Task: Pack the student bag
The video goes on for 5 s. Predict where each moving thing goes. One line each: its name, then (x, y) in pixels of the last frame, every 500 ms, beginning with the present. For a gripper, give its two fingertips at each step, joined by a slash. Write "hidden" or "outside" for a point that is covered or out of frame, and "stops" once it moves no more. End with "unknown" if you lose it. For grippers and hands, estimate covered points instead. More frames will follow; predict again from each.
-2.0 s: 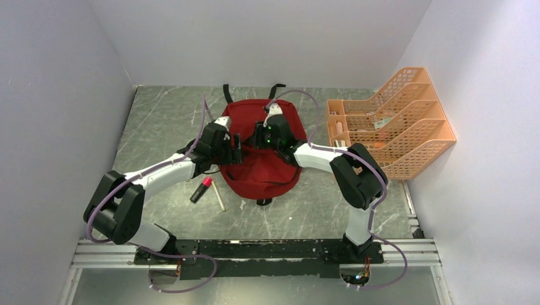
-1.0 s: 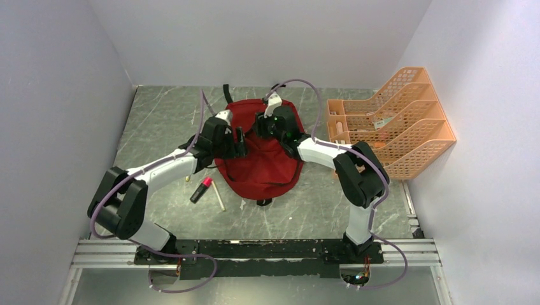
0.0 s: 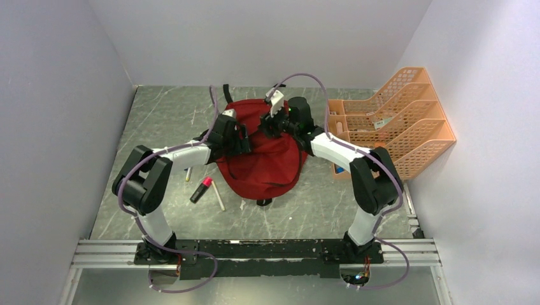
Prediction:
red backpack: (262, 149) (262, 149) (262, 149) (263, 148) (266, 143) (275, 137) (272, 140) stops
robot's left gripper: (234, 149)/(250, 147) (234, 150)/(250, 147) (234, 150)/(250, 147) (233, 148)/(250, 145) (234, 141)/(251, 140) (235, 135)/(252, 134) (213, 140)/(232, 137) (222, 154)/(241, 152) (236, 149)/(236, 149) (229, 130)/(241, 129) (189, 141)/(208, 136)
robot's right gripper: (258, 126)/(266, 118) (261, 135)/(265, 121) (257, 129)/(258, 118) (255, 125)/(255, 125) (270, 105)/(270, 105) (286, 101)/(286, 101) (273, 108)/(273, 108) (272, 110)/(272, 110) (279, 112)/(279, 112) (283, 116)/(283, 116) (281, 120)/(281, 120)

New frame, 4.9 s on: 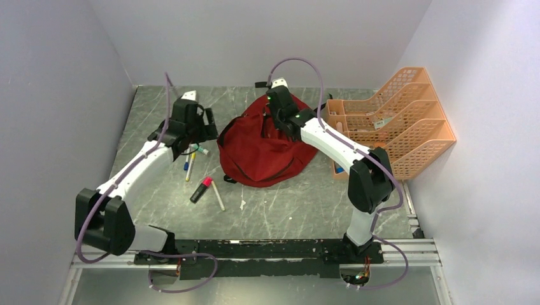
green and white glue stick: (200, 149) (200, 149) (200, 149) hidden (201, 148) hidden hidden (273, 130) (278, 128) (283, 129) (289, 133)
robot's left gripper: (196, 135)/(216, 131) (196, 147)/(209, 140) (198, 154)/(209, 145) (199, 154)/(209, 147) (202, 151)/(208, 146) (207, 149)/(210, 147) (200, 123)/(203, 121) (265, 132)/(268, 131) (278, 134)/(281, 134) (279, 135)/(289, 131) (264, 128)/(277, 125)

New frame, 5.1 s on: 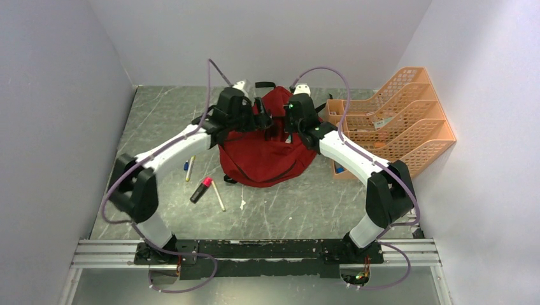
black highlighter with pink cap: (201, 190) (201, 190) (201, 190) (201, 189) (201, 189) (204, 183) (223, 152) (251, 130) (275, 133) (282, 132) (283, 130)
robot's left gripper: (254, 125)/(272, 122) (186, 136)/(211, 131) (184, 191)/(207, 184) (190, 195)/(209, 191) (197, 190)/(206, 188) (199, 187)/(205, 186) (208, 153)/(213, 152) (247, 131)/(252, 130) (275, 136)/(279, 135) (282, 133)/(286, 131) (287, 128)/(291, 126)

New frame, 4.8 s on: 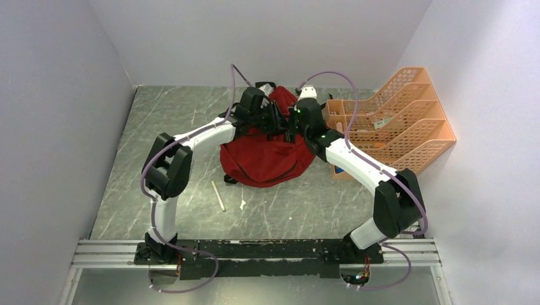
white pen with pale yellow cap: (218, 195) (218, 195) (218, 195) (218, 195) (218, 195) (218, 195) (218, 196) (217, 196) (217, 196) (217, 194) (231, 171)
robot's left gripper: (286, 128)/(290, 127) (285, 128)/(293, 125) (278, 126)/(286, 124) (238, 128)/(248, 127) (205, 168)/(220, 165) (200, 184)/(215, 179) (204, 193)/(218, 189) (210, 193)/(221, 191) (215, 191)/(218, 191) (217, 191)/(218, 191) (227, 163)/(228, 163)

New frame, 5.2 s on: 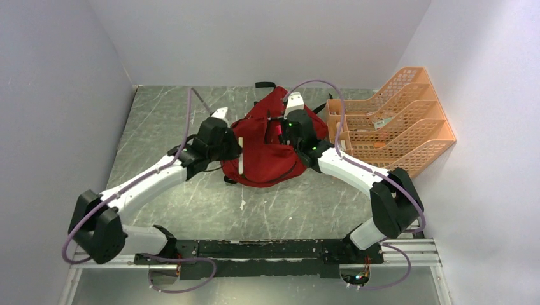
white pen with pale yellow cap: (240, 156) (267, 141) (283, 133) stops
robot's left gripper: (241, 150)/(242, 150) (273, 135)/(274, 135) (287, 127)/(288, 126) (289, 123)/(290, 123) (280, 129)/(290, 124) (264, 131)/(273, 127) (194, 136)/(205, 131) (188, 161)/(198, 158) (189, 165)/(198, 162) (190, 164)/(196, 163) (191, 169)/(197, 168)

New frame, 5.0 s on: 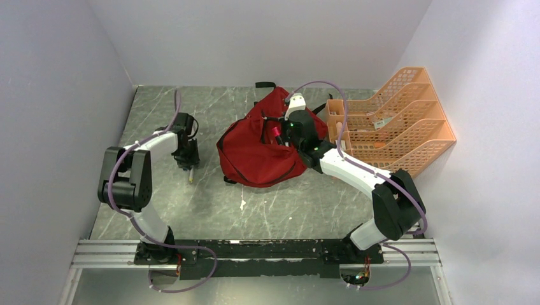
white marker with bright yellow cap: (191, 168) (197, 167) (207, 128) (234, 127) (260, 130) (284, 134) stops
robot's left gripper: (191, 169)/(197, 168) (198, 169)/(199, 168) (208, 133)/(209, 133) (254, 130)/(254, 130) (280, 143)/(280, 143) (285, 138)/(286, 138) (284, 130)/(285, 129) (284, 129)/(288, 127) (270, 143)/(273, 142) (201, 133)/(210, 131) (175, 144)/(186, 143)

